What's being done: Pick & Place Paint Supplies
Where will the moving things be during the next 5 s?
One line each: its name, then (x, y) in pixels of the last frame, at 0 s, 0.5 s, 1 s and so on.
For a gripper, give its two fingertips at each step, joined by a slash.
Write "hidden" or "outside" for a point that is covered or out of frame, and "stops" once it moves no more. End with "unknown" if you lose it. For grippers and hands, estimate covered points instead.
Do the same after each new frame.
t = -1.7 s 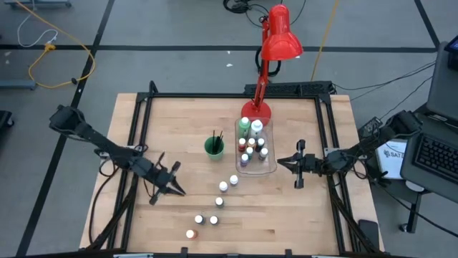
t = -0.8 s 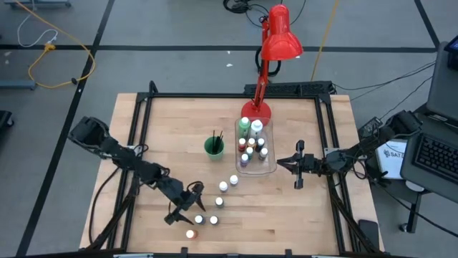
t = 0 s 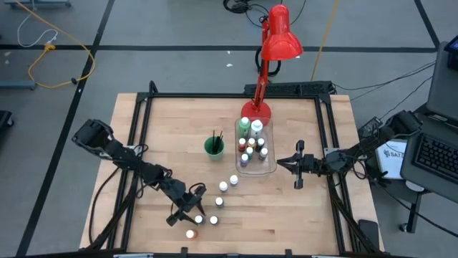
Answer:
dark blue paint bottle with white cap: (200, 220) (208, 197) (237, 170) (257, 159) stops
robot's left gripper: (205, 217)/(197, 225) (203, 212)/(199, 216) (241, 156)/(239, 161) (262, 154)/(262, 159) (260, 155)/(260, 160) (260, 153)/(259, 163) (227, 156)/(223, 169) (185, 149)/(185, 151) (185, 143)/(185, 144) (186, 148)/(186, 148) (186, 149)/(186, 149)

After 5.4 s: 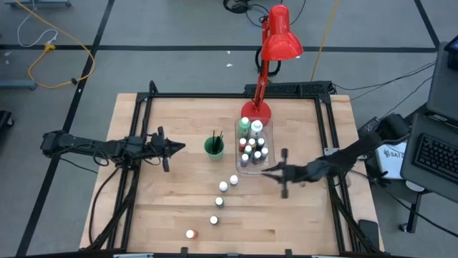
robot's right gripper: (263, 172)/(263, 170) (226, 194)/(225, 183) (220, 192)/(217, 180) (221, 190)/(219, 179) (221, 189)/(219, 179) (223, 188)/(221, 178) (232, 184)/(231, 175) (231, 187)/(230, 178) (231, 190)/(230, 180) (232, 186)/(231, 177) (235, 187)/(234, 177)

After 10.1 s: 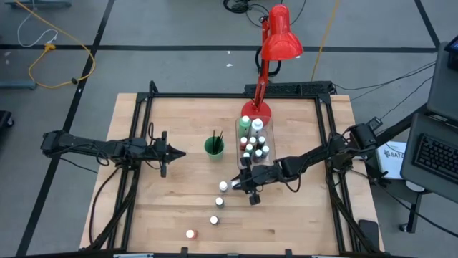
purple paint bottle with white cap: (236, 185) (245, 173) (267, 160) stops
robot's left gripper: (186, 154)/(186, 155) (186, 154)/(186, 155) (186, 154)/(186, 154) (186, 154)/(186, 154) (186, 154)/(186, 154) (186, 154)/(186, 154) (186, 152)/(186, 152) (186, 164)/(186, 164) (180, 197)/(179, 198) (188, 228)/(178, 238) (203, 226)/(191, 240)
robot's right gripper: (232, 185)/(231, 179) (240, 175)/(239, 168) (263, 159)/(264, 152) (263, 157)/(264, 151) (263, 158)/(264, 150) (267, 159)/(267, 149) (285, 153)/(285, 152) (280, 157)/(280, 157) stops

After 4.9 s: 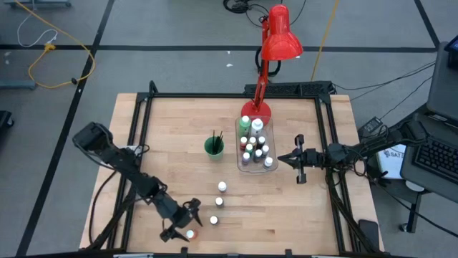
orange paint bottle with white cap: (192, 234) (192, 234) (192, 234) (193, 234) (205, 217) (241, 169) (254, 162) (252, 165) stops
robot's left gripper: (202, 228)/(189, 243) (199, 232)/(184, 245) (202, 230)/(187, 242) (198, 232)/(190, 239) (201, 227)/(197, 231) (247, 163)/(245, 168) (256, 157)/(255, 162) (256, 161)/(255, 166) (257, 157)/(254, 169) (221, 181)/(208, 190) (206, 210)/(198, 219)

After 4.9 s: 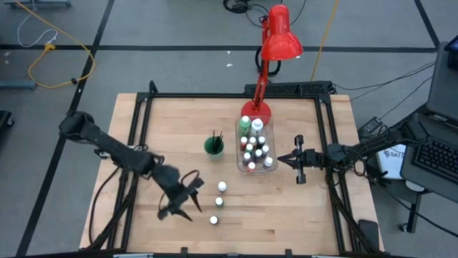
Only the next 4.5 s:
black paint bottle with white cap: (214, 221) (214, 221) (214, 221) (214, 221) (214, 221) (214, 222) (213, 222) (223, 210) (238, 190) (254, 170)
robot's left gripper: (200, 212)/(191, 219) (214, 216)/(204, 227) (220, 212)/(207, 226) (222, 214)/(211, 225) (222, 214)/(211, 225) (219, 217)/(210, 227) (220, 216)/(212, 225) (217, 222)/(213, 226) (258, 160)/(257, 165) (263, 154)/(262, 158)

